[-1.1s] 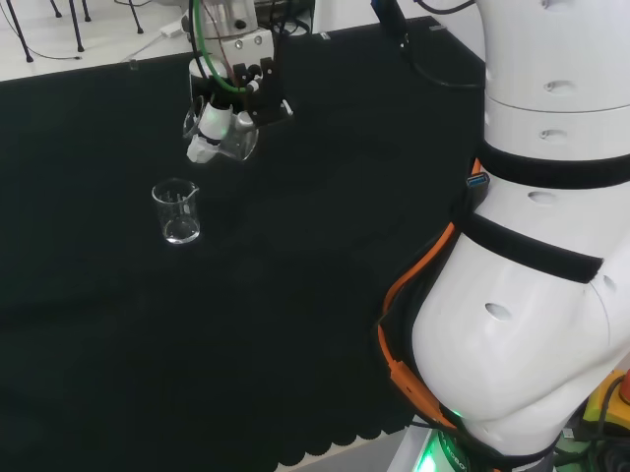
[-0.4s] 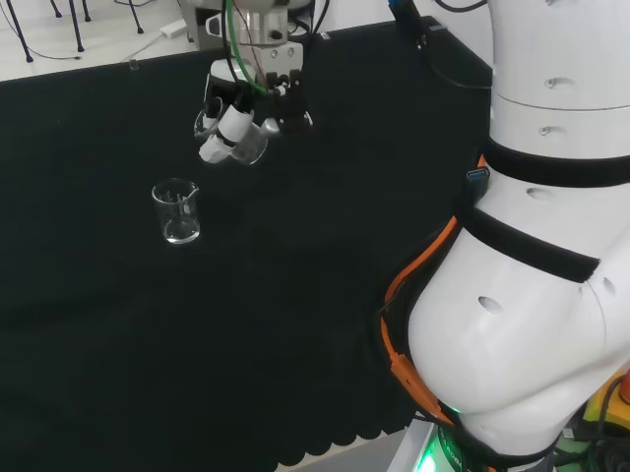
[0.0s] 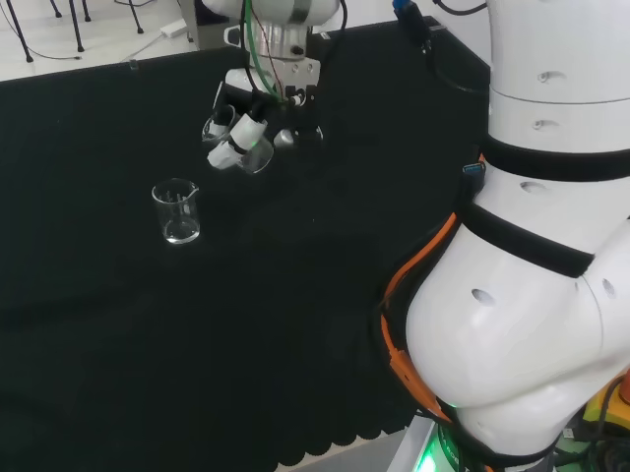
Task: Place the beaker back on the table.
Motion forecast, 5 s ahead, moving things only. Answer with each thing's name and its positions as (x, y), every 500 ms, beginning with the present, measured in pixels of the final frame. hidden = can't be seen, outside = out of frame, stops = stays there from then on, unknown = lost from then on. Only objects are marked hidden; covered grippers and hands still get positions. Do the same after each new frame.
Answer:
clear glass beaker: (238, 140) (242, 160) (241, 165) (241, 173) (240, 181) (238, 185) (240, 187) (245, 188) (251, 187) (257, 187) (259, 186)
robot's hand: (216, 145) (220, 161) (217, 162) (217, 168) (215, 178) (214, 181) (215, 183) (210, 187) (226, 189) (233, 179) (236, 171)

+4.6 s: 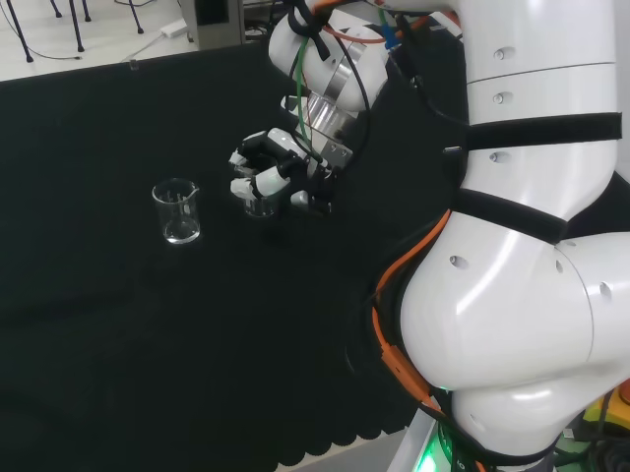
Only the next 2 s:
robot's hand: (234, 176) (237, 169) (245, 152) (260, 136) unknown

